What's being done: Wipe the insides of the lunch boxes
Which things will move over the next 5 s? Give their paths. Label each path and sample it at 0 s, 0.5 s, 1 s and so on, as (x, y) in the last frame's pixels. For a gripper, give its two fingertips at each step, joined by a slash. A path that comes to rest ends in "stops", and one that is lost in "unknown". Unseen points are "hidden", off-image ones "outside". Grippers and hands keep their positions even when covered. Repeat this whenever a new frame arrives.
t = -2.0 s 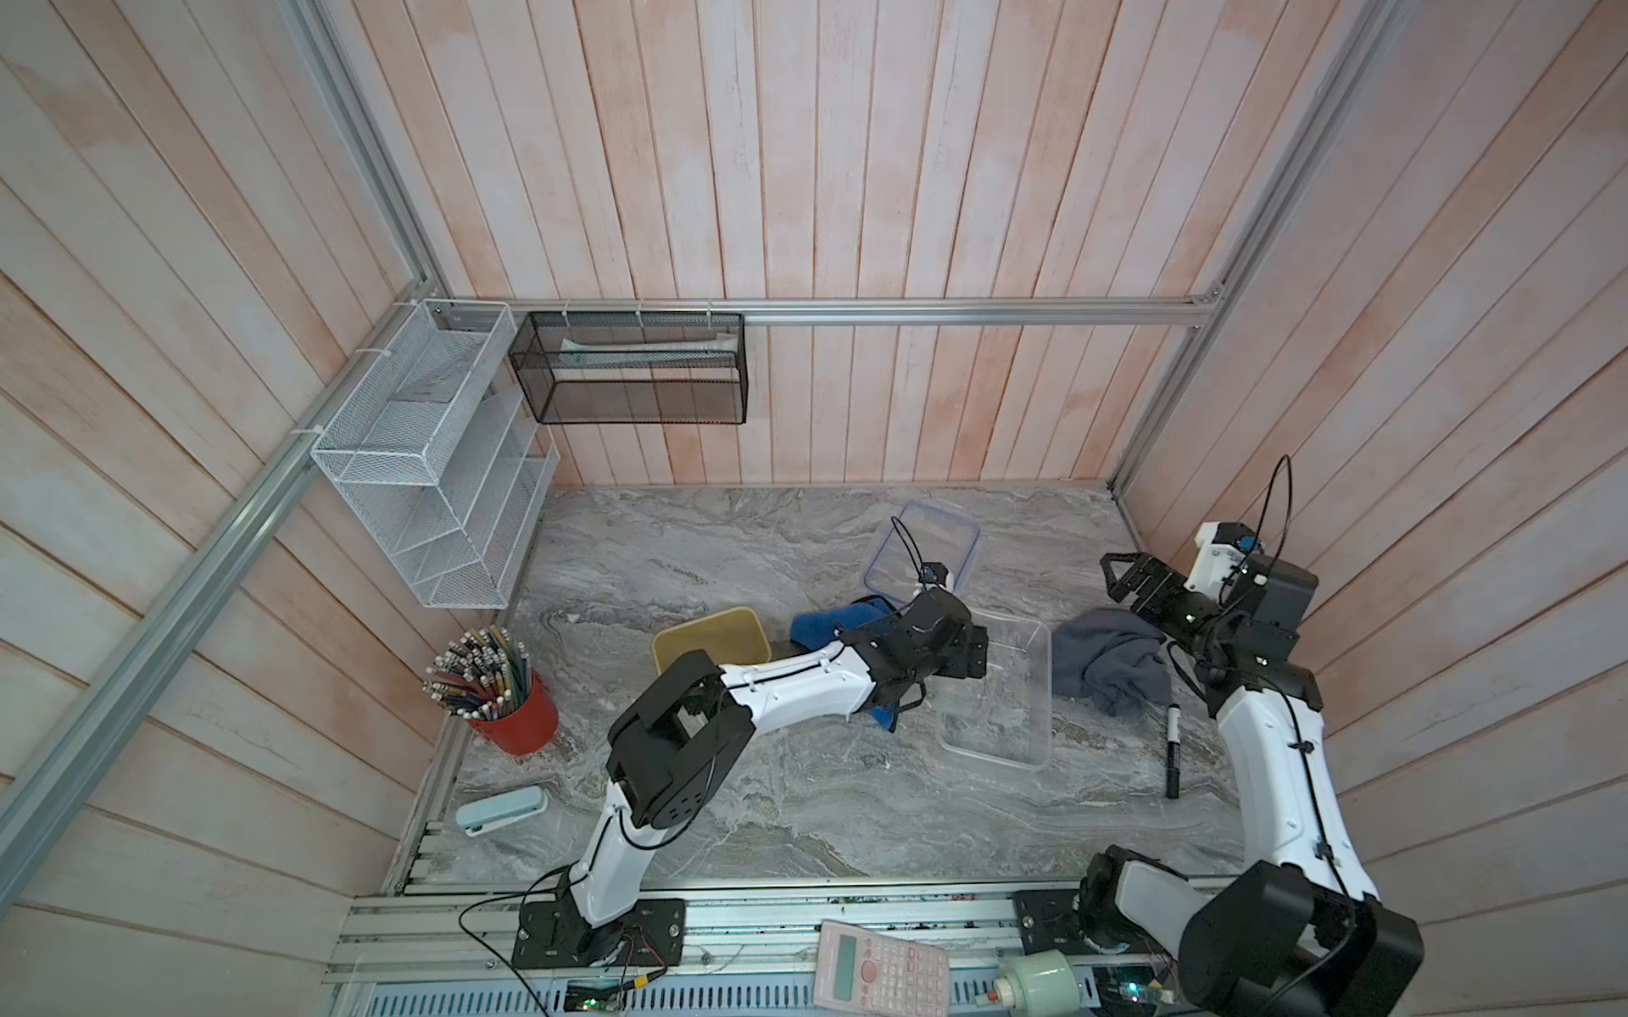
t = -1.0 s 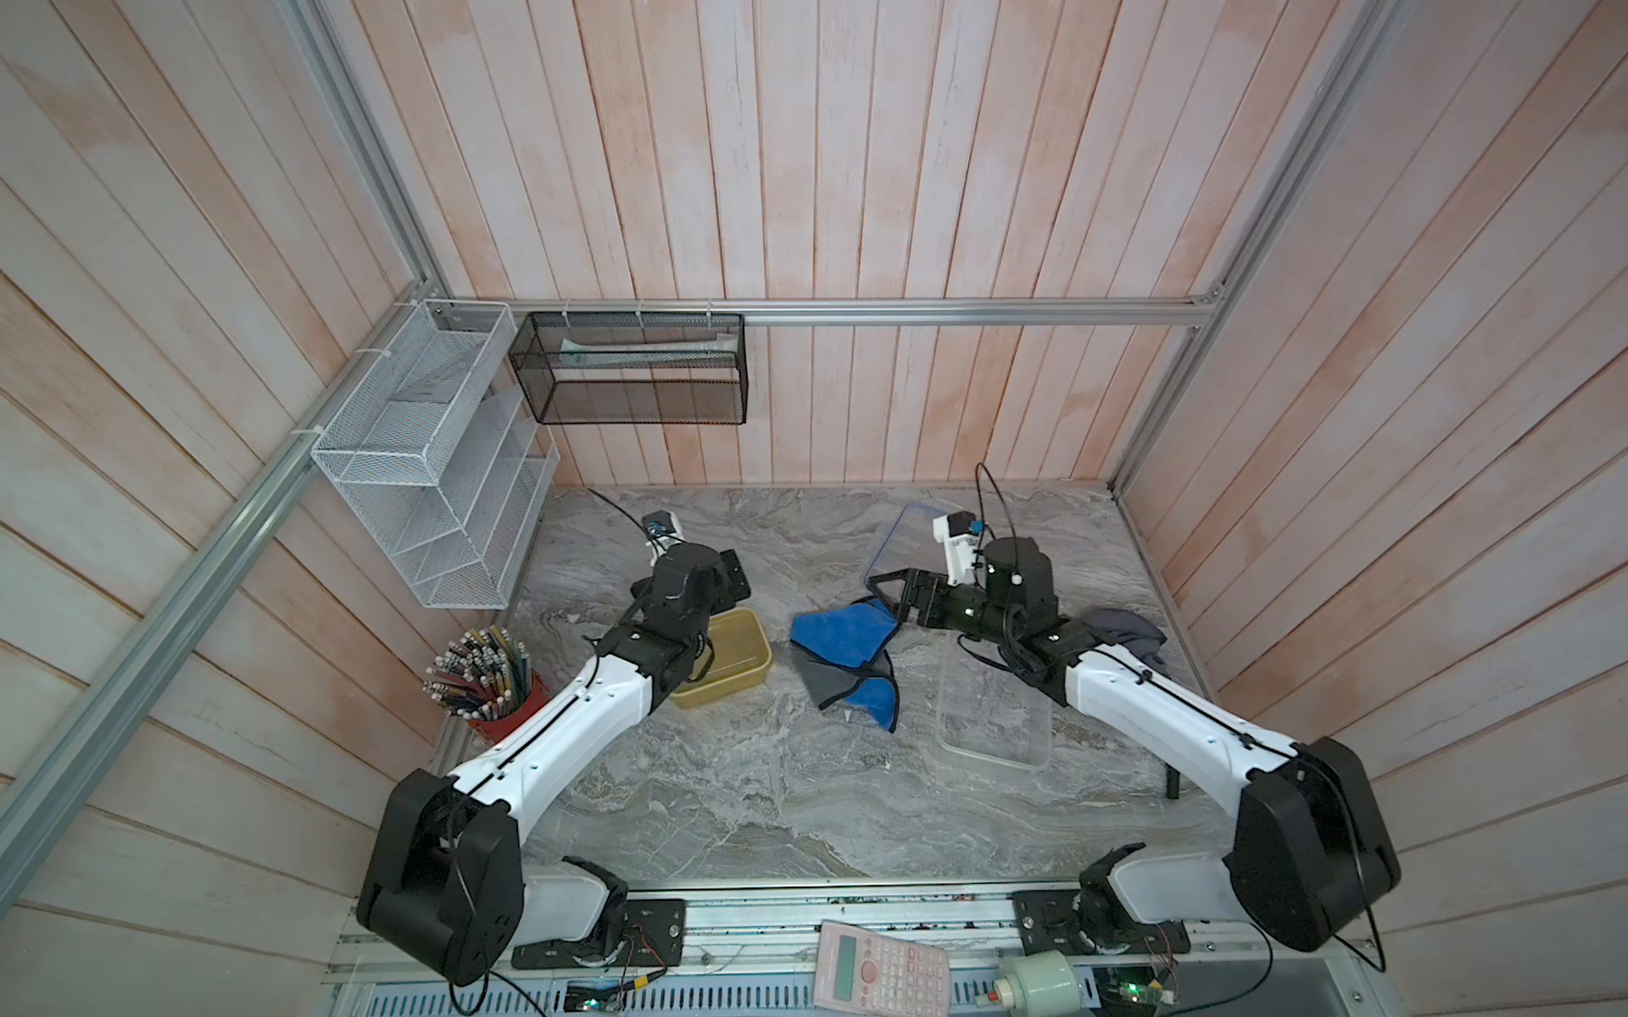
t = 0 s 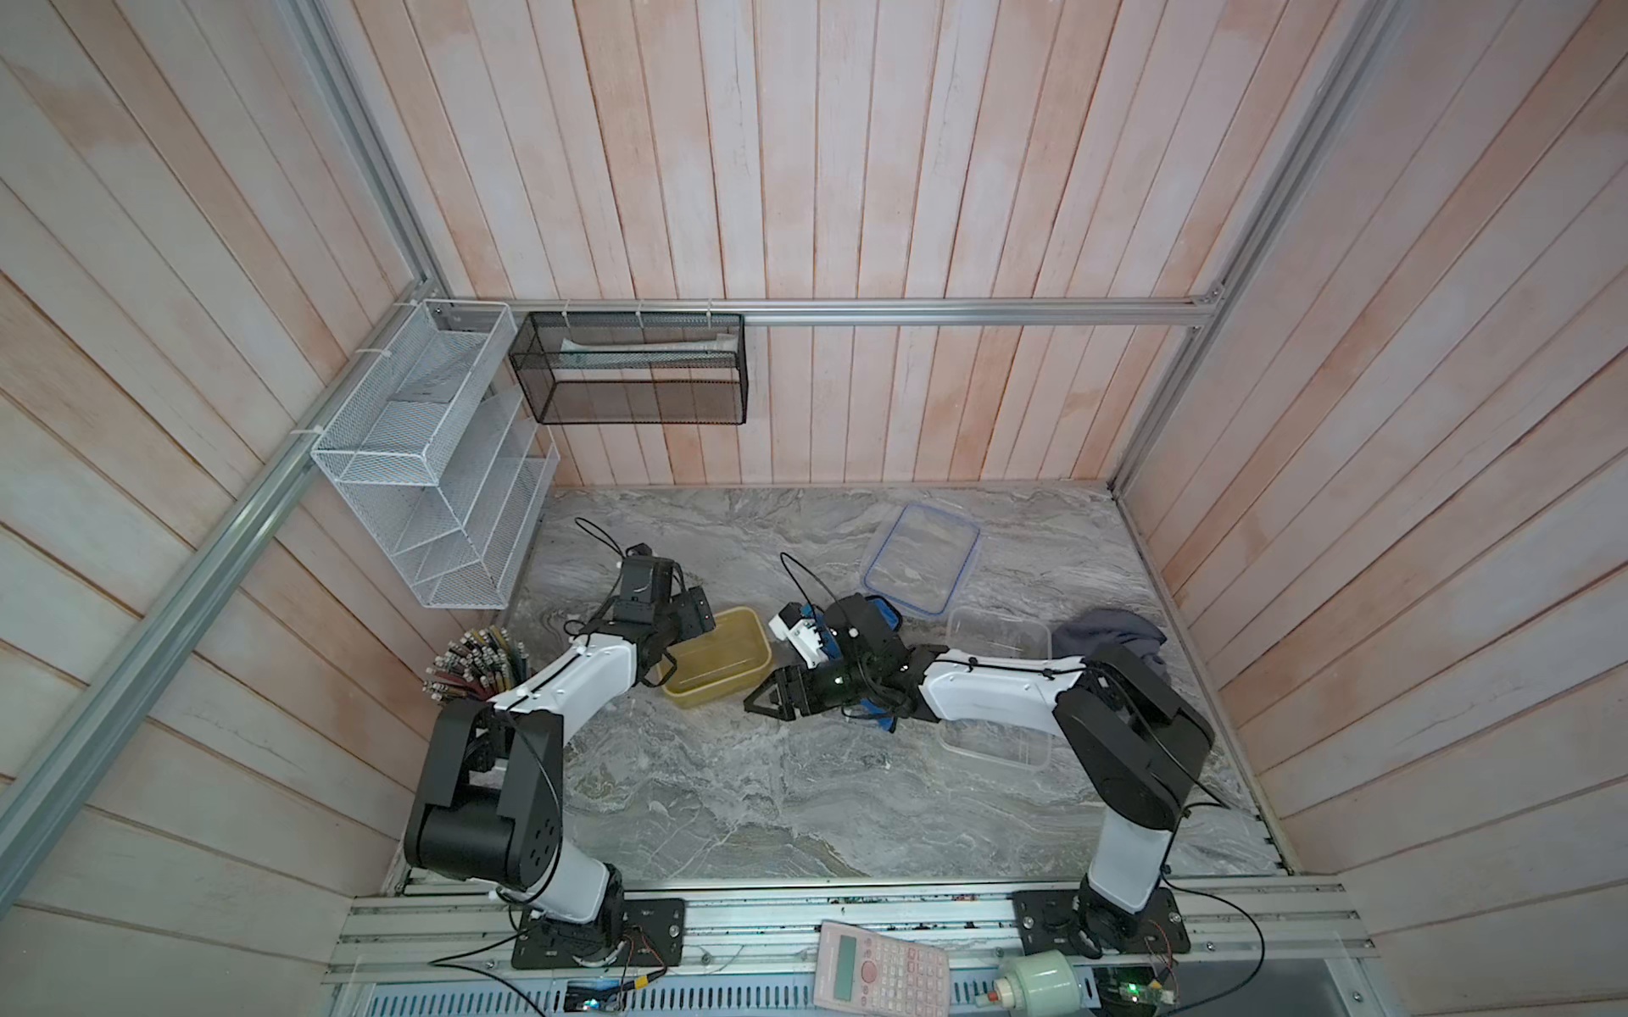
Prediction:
robot's left gripper: (656, 623)/(704, 605) (666, 641)/(705, 625) (678, 656)/(714, 638) (663, 651)/(700, 630) (678, 656)/(713, 636) (674, 651)/(707, 631) (683, 656)/(714, 635) (683, 653)/(712, 632) (672, 656)/(702, 633) (677, 666)/(708, 642) (682, 670)/(709, 644)
robot's right gripper: (746, 704)/(771, 698) (745, 692)/(768, 691) (739, 650)/(762, 651) (756, 640)/(780, 644) (737, 639)/(759, 644) (736, 628)/(750, 635) (742, 629)/(750, 636) (746, 629)/(751, 635) (749, 634)/(754, 640) (733, 620)/(744, 633) (737, 615)/(742, 628)

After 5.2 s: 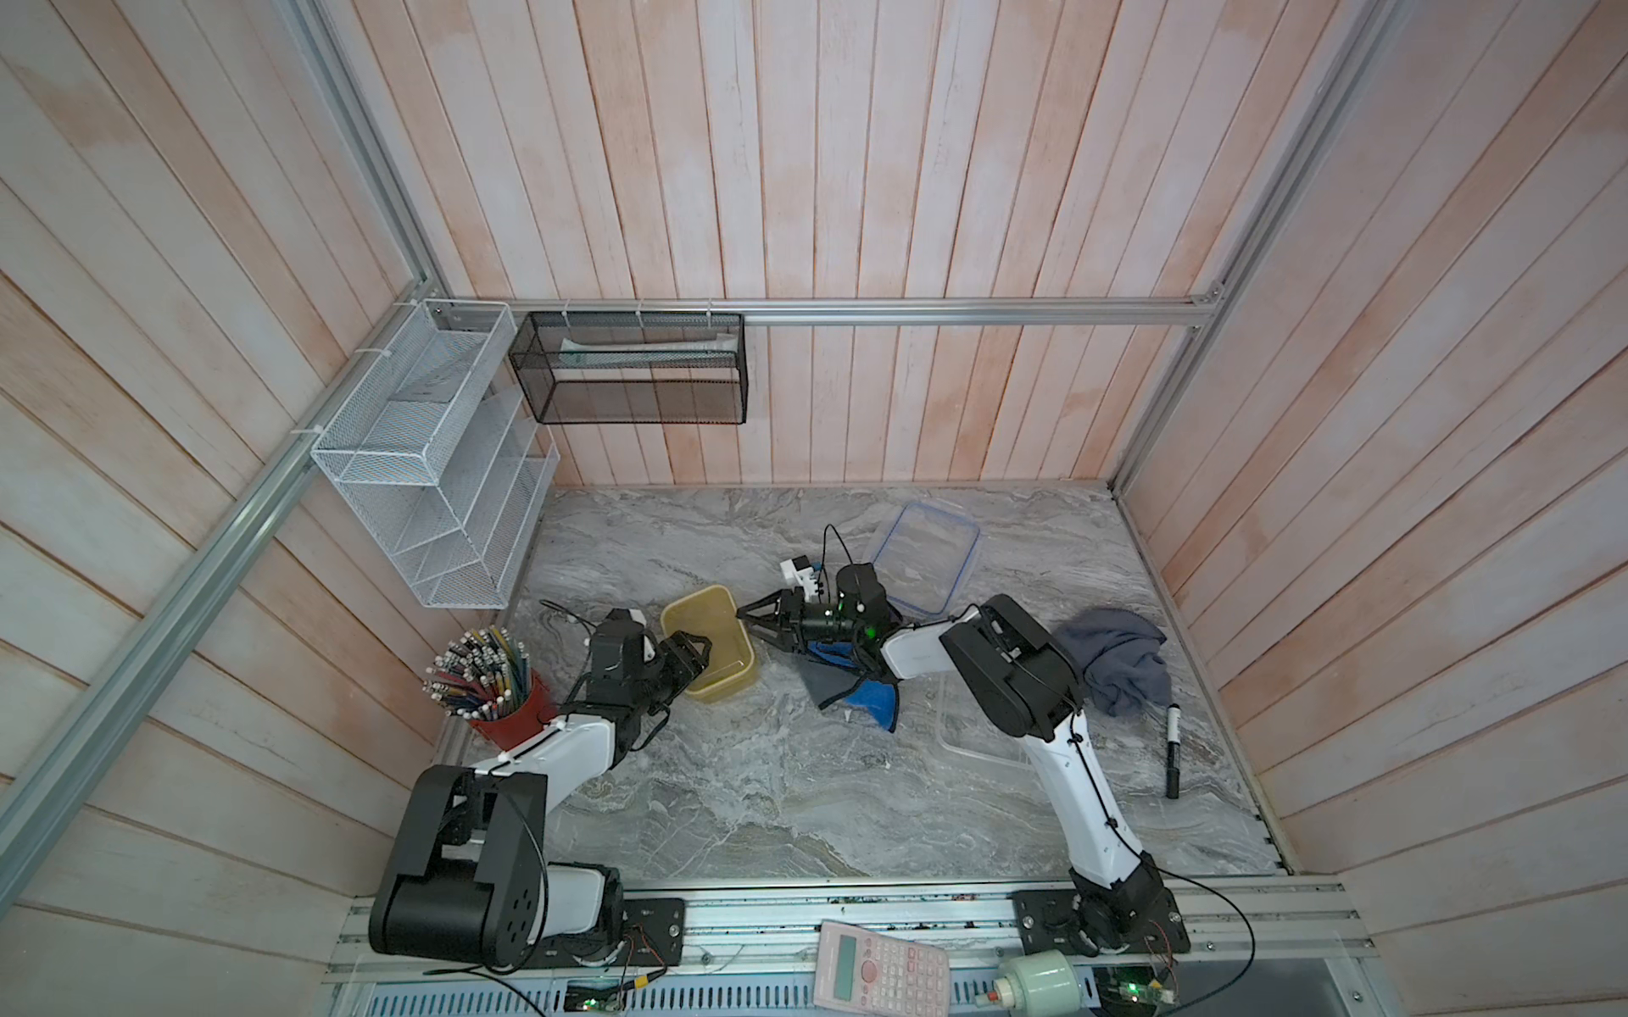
yellow hinged lunch box: (707, 643) (707, 640) (707, 641) (707, 638) (706, 636) (704, 633) (701, 632) (710, 638) (727, 637) (743, 636) (751, 636)
robot's left gripper: (684, 669)/(709, 643) (679, 661)/(704, 635) (682, 661)/(707, 635) (684, 657)/(707, 631) (686, 656)/(708, 630) (684, 651)/(705, 624) (670, 645)/(696, 618) (680, 655)/(711, 628) (677, 658)/(719, 627) (679, 653)/(726, 628) (692, 646)/(740, 624)

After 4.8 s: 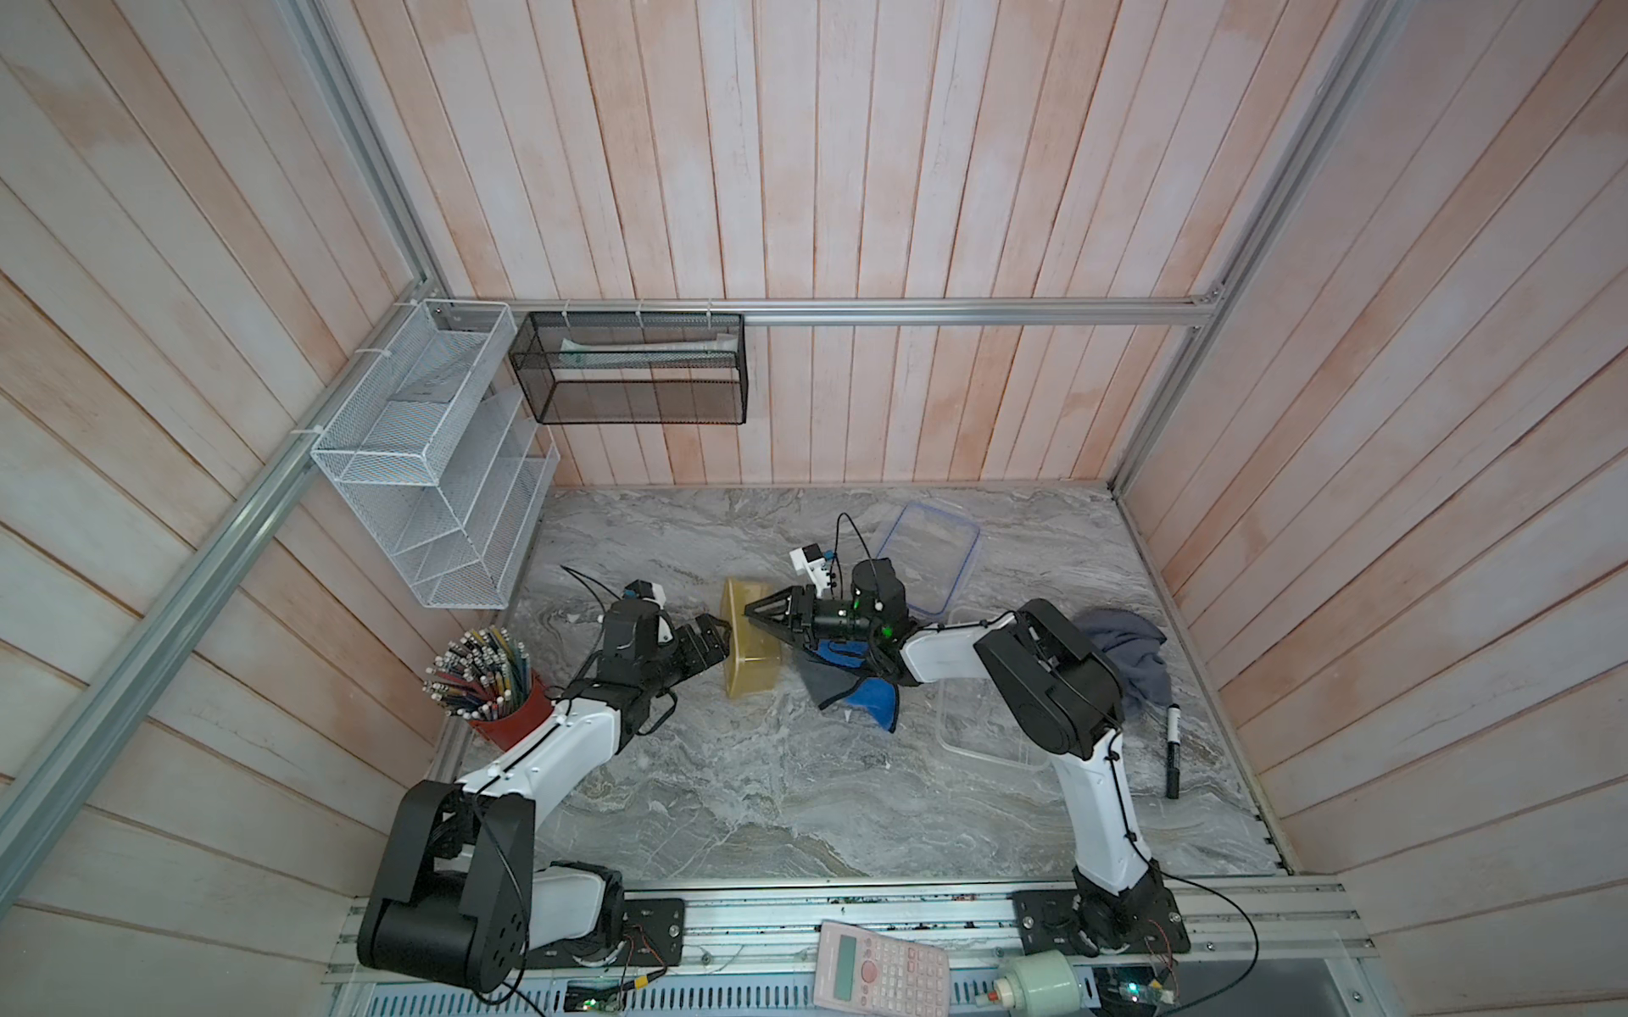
yellow hinged lunch box: (753, 636) (747, 637) (745, 638) (744, 638) (741, 638) (732, 638) (720, 634) (713, 621) (704, 611) (704, 622) (704, 636)
robot's left gripper: (683, 652)/(730, 628) (695, 637)/(743, 617) (698, 647)/(746, 628) (690, 640)/(738, 621) (686, 648)/(727, 630) (690, 653)/(710, 644) (672, 643)/(679, 640) (664, 611)/(670, 609) (642, 613)/(648, 611) (643, 621)/(649, 619) (637, 635)/(642, 632)
robot's right gripper: (744, 612)/(749, 621) (752, 606)/(760, 619) (757, 604)/(768, 616) (753, 604)/(766, 614) (752, 602)/(765, 611) (756, 616)/(774, 625) (762, 620)/(782, 628) (791, 592)/(826, 595) (818, 599)/(861, 595) (813, 628)/(854, 601) (816, 673)/(848, 636)

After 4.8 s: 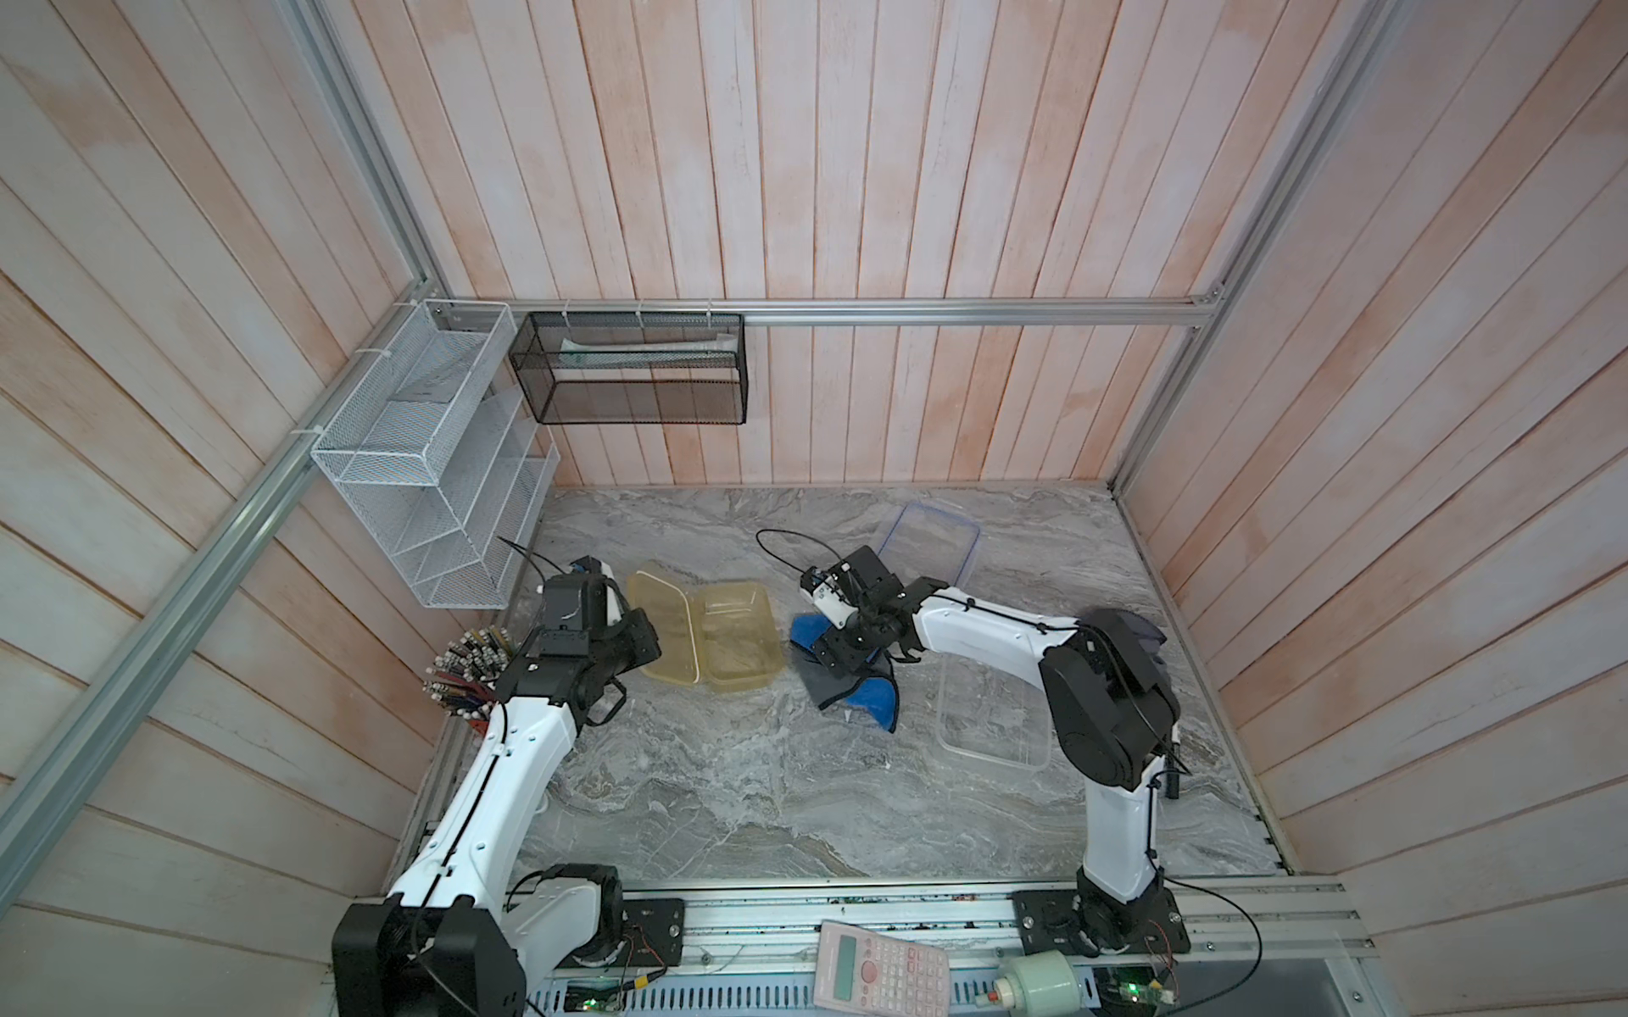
blue and grey cloth: (847, 661) (845, 669) (849, 658) (802, 627) (769, 631) (753, 661) (755, 673) (758, 684) (764, 684) (772, 672) (777, 632)
robot's right gripper: (817, 659)/(852, 624) (820, 671)/(838, 649) (839, 645)/(841, 642) (812, 570)/(815, 568) (753, 600)/(756, 598) (740, 639)/(743, 636) (739, 685)/(741, 681) (723, 715)/(724, 713) (736, 720)/(738, 717) (763, 687)/(765, 683) (758, 627)/(761, 625)

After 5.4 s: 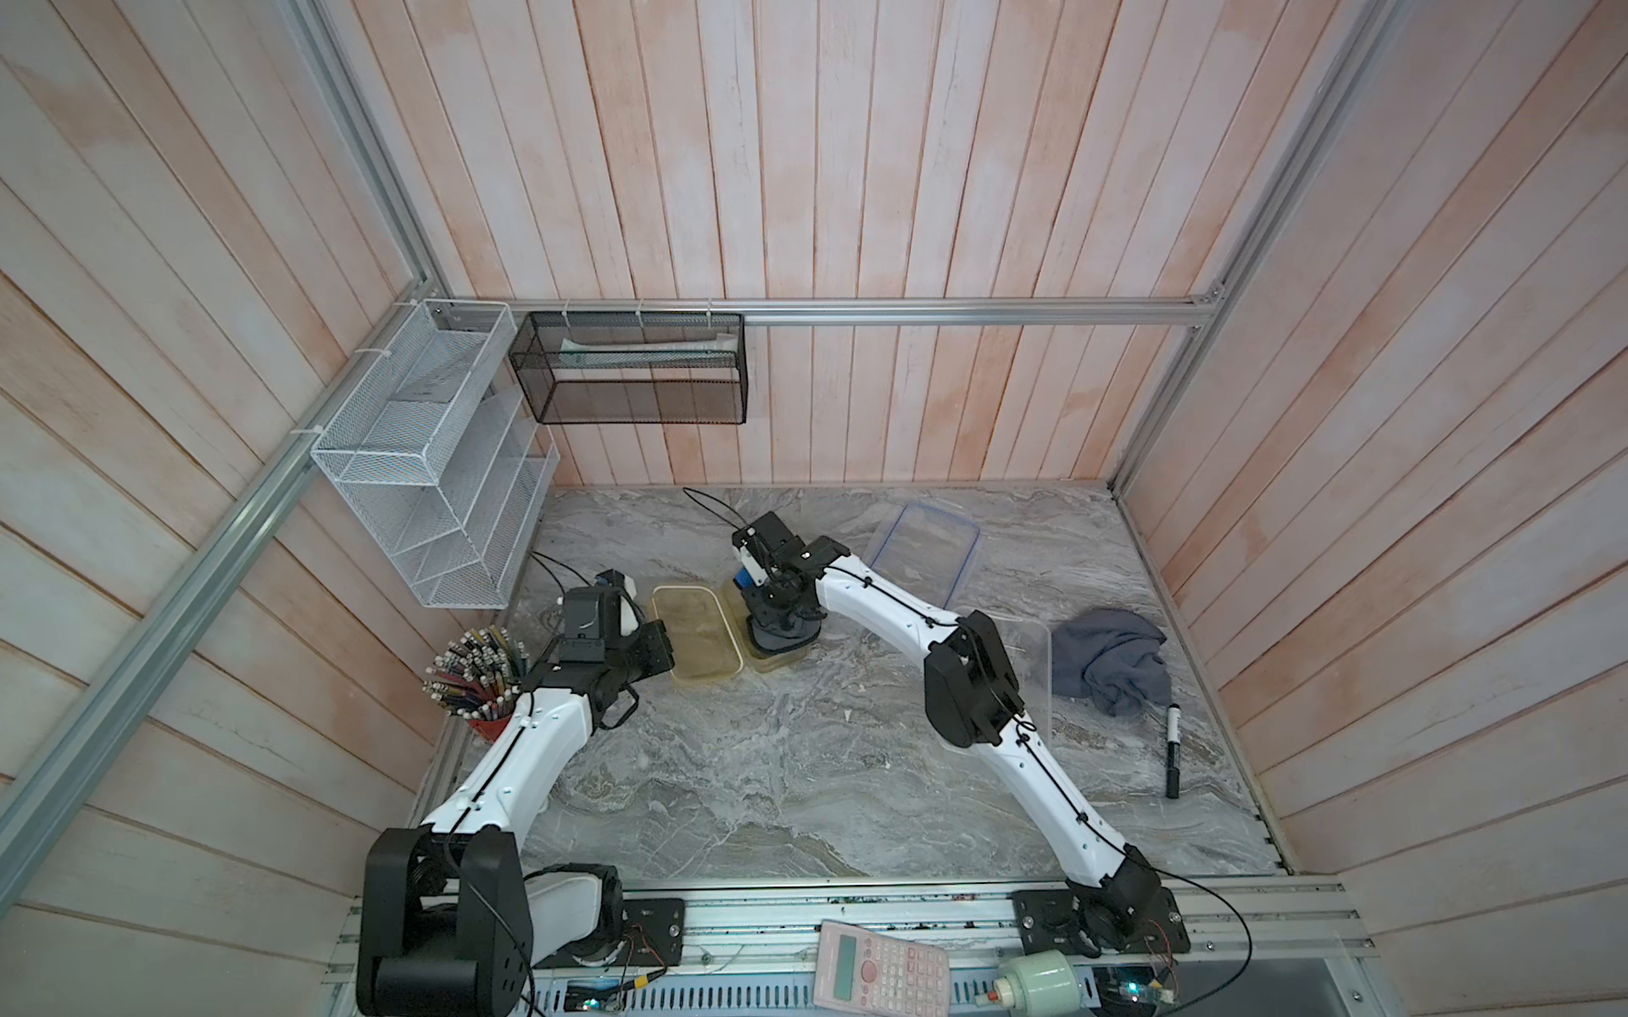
blue and grey cloth: (778, 610) (766, 613) (768, 625) (781, 657) (786, 639) (774, 614) (777, 613) (771, 632) (778, 659) (788, 639) (789, 624)
robot's right gripper: (760, 604)/(763, 603) (726, 614)/(729, 612) (734, 642)/(736, 640) (759, 680)/(761, 677) (780, 648)/(782, 646) (763, 607)/(766, 604) (735, 607)/(738, 605) (738, 650)/(741, 648) (762, 692)/(764, 689) (783, 649)/(786, 647) (777, 624)/(780, 621)

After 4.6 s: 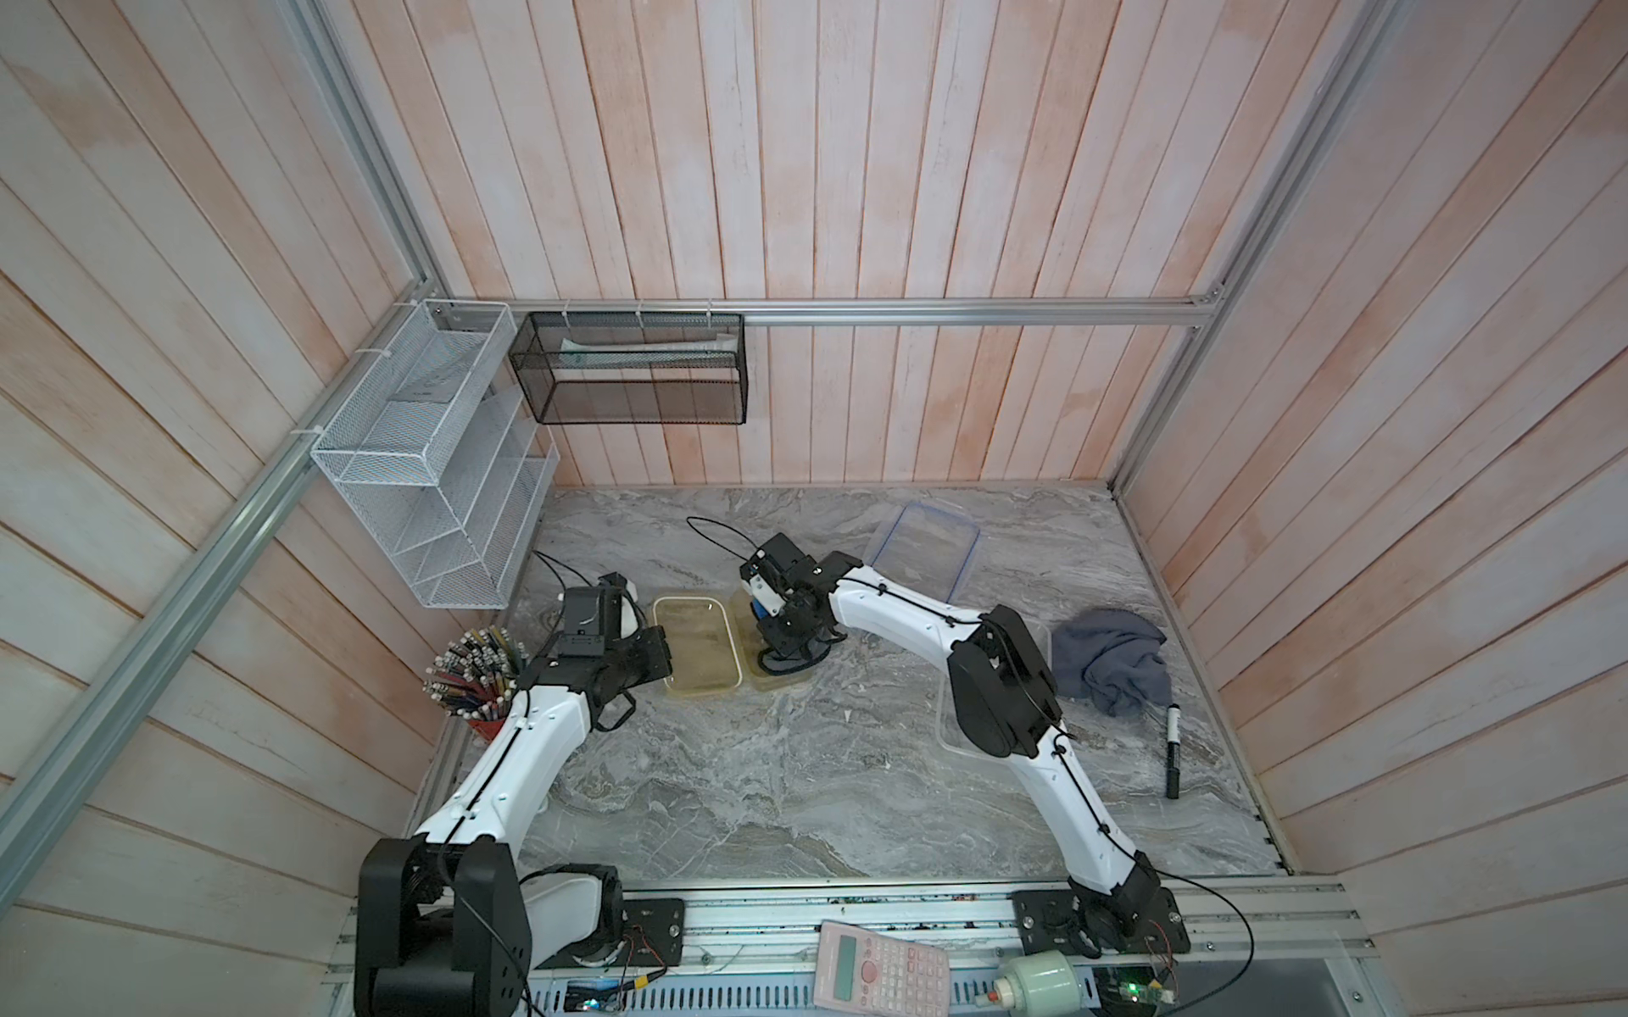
blue and grey cloth: (791, 633) (789, 620) (789, 613) (778, 610) (780, 639) (786, 647) (787, 641) (765, 602) (750, 629) (754, 649) (761, 664)
robot's right gripper: (781, 638)/(784, 636) (777, 623)/(780, 621) (767, 611)/(770, 610) (748, 611)/(751, 611) (749, 646)/(752, 644) (775, 627)/(778, 625) (773, 597)/(777, 595) (755, 553)/(759, 551) (726, 590)/(729, 587) (763, 643)/(766, 640) (740, 685)/(742, 682)

